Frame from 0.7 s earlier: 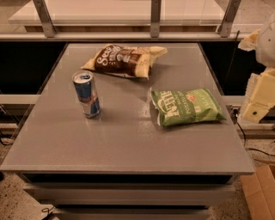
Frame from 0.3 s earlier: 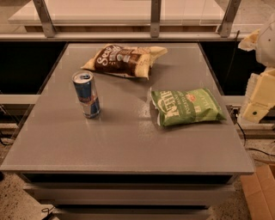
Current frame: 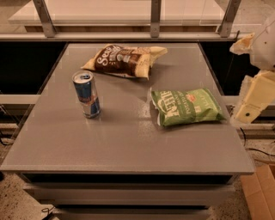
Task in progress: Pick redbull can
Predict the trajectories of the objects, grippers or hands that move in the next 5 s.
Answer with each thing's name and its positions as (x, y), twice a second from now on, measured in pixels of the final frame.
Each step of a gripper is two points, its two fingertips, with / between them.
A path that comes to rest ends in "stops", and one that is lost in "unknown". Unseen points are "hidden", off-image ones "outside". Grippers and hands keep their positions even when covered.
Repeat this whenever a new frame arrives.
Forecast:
robot gripper: (235, 124)/(231, 49) (205, 128)/(200, 60) (193, 129)/(187, 63) (188, 128)/(183, 63) (175, 128)/(171, 66) (156, 128)/(153, 70) (136, 130)/(133, 76) (119, 129)/(117, 76) (104, 127)/(103, 78) (90, 120)/(92, 81) (82, 109)/(88, 85)

